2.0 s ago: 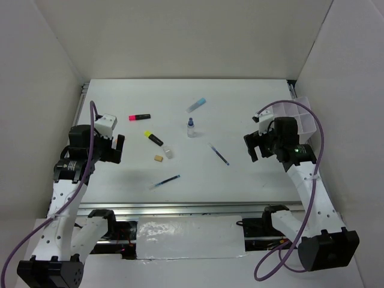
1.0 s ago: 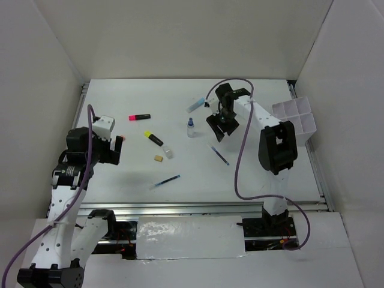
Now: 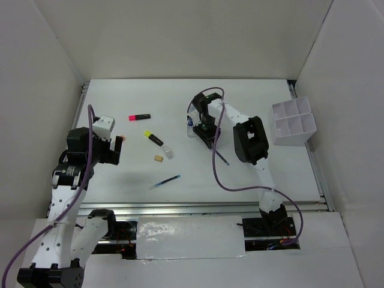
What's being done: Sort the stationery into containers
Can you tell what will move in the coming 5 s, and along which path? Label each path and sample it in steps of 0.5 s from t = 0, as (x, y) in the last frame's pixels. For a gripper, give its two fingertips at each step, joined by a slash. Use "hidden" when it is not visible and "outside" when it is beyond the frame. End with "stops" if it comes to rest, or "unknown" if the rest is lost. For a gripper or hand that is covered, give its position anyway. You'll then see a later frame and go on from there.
blue pen: (219, 154) (221, 153) (229, 143) hidden hidden hidden hidden hidden hidden hidden hidden
robot's left gripper: (97, 144)/(119, 150) (96, 145)/(118, 151) (95, 144)/(117, 149) (96, 138)/(118, 143) (101, 134)/(123, 141) (106, 131)/(127, 138) (105, 130)/(126, 137) (104, 129)/(125, 137) (107, 132)/(127, 142) (129, 159)/(137, 175) (157, 171)/(162, 185)
robot's right gripper: (210, 149)/(214, 145) (213, 146)/(214, 145) (222, 130)/(222, 130) (269, 79)/(269, 79) (304, 84)/(304, 84) (311, 82)/(311, 82) (314, 85)/(314, 85) (314, 85)/(314, 85) (305, 84)/(313, 86) (272, 100)/(287, 101) (261, 123)/(275, 123)

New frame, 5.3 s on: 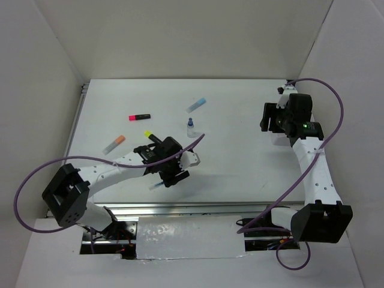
blue pen: (165, 182) (165, 182) (165, 182) (169, 160) (162, 155) (158, 159) (158, 161) (158, 161) (158, 160) (159, 157) (174, 147)
robot's left gripper: (170, 170)/(175, 183) (174, 173)/(178, 182) (175, 177)/(177, 180) (178, 163)/(179, 163) (160, 138)/(161, 137) (156, 146)/(157, 145) (155, 150)/(156, 149) (155, 150)/(156, 149) (155, 150)/(156, 149) (156, 150)/(157, 148) (136, 133)/(144, 119)
robot's right gripper: (261, 124)/(275, 124) (261, 125)/(276, 125) (260, 125)/(274, 125) (261, 121)/(275, 119) (227, 135)/(238, 120) (180, 179)/(179, 163) (167, 174)/(166, 161) (164, 178)/(161, 168) (158, 174)/(155, 168) (155, 170)/(155, 169) (166, 147)/(166, 145)

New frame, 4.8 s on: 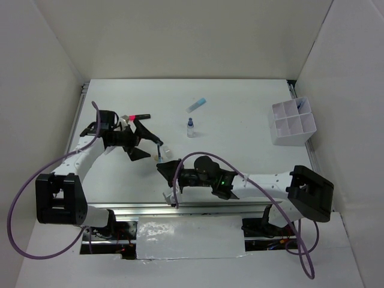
blue pen: (160, 155) (241, 108) (289, 95) (307, 97) (304, 101) (303, 104) (301, 106) hidden hidden hidden hidden
robot's left gripper: (150, 154)/(158, 139) (128, 130)/(140, 120) (136, 125)/(150, 120) (135, 126)/(150, 121) (135, 127)/(150, 122) (135, 129)/(151, 125) (130, 129)/(147, 125) (123, 119)/(136, 120) (106, 134)/(119, 137) (107, 146)/(118, 150) (109, 148)/(113, 150)
robot's right gripper: (157, 167)/(157, 165) (240, 87)/(241, 86) (312, 79)/(314, 79) (320, 79)/(322, 80) (315, 80)/(316, 81) (314, 87)/(316, 88) (308, 87)/(317, 90) (271, 84)/(280, 84) (252, 99)/(262, 97) (243, 103)/(256, 99) (241, 105)/(253, 102)

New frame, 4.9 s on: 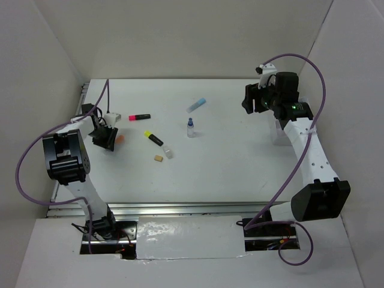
orange highlighter: (113, 143) (132, 136) (168, 128) (179, 124) (179, 125) (182, 123) (250, 104) (293, 91) hidden hidden hidden
robot's left gripper: (107, 148)/(113, 150) (126, 138)/(130, 140) (167, 130)/(171, 134) (172, 129)/(176, 133) (174, 130)/(177, 134) (174, 128)/(178, 133) (159, 116)/(174, 127) (154, 114)/(169, 124) (150, 113)/(166, 123) stops
robot's right gripper: (242, 104)/(255, 100) (228, 114)/(237, 114) (197, 117)/(205, 117) (187, 120)/(194, 121) (185, 120)/(187, 120) (187, 118)/(189, 119) (236, 103)/(239, 104) (301, 86)/(305, 86) (296, 98)/(300, 99) (292, 104)/(298, 105) (261, 77)/(272, 79)

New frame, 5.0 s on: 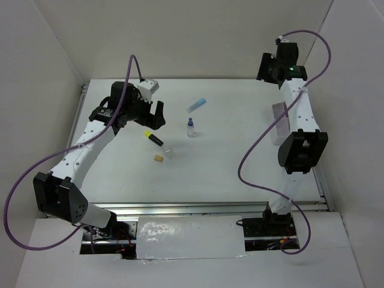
robot's left gripper: (148, 114)/(165, 121) (141, 118)/(158, 123) (141, 122)/(157, 125) (140, 123)/(156, 126) (136, 124)/(152, 126) (137, 125)/(153, 127) (155, 109)/(165, 113) (177, 101)/(184, 105) (180, 102)/(192, 109) (185, 105)/(194, 110) (197, 112)/(202, 116)
robot's right gripper: (258, 77)/(268, 79) (203, 91)/(214, 93) (190, 101)/(201, 99) (188, 104)/(201, 98) (189, 109)/(201, 99) (201, 111)/(212, 101) (207, 103)/(219, 98) (230, 92)/(242, 92) (229, 94)/(241, 95) stops

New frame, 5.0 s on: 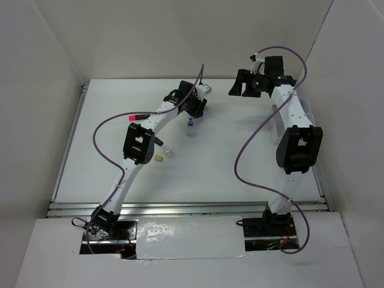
light blue highlighter: (200, 108) (203, 105) (203, 105) (203, 105) (201, 106) (202, 104) (212, 93) (217, 73) (199, 97) (190, 99) (188, 102)
robot's left gripper: (197, 112)/(202, 116) (184, 109)/(195, 114) (172, 97)/(183, 99) (172, 99)/(182, 101) (172, 100)/(182, 100) (169, 99)/(178, 98) (155, 86)/(163, 84) (180, 91)/(186, 94) (188, 99)/(195, 100) (195, 102)/(200, 102) (189, 107)/(191, 108)
robot's right gripper: (229, 94)/(241, 95) (227, 94)/(239, 94) (201, 116)/(210, 111) (206, 113)/(214, 107) (205, 114)/(211, 108) (204, 113)/(206, 110) (217, 94)/(220, 92) (212, 97)/(216, 96) (200, 109)/(204, 108) (191, 112)/(195, 110) (203, 111)/(212, 106)

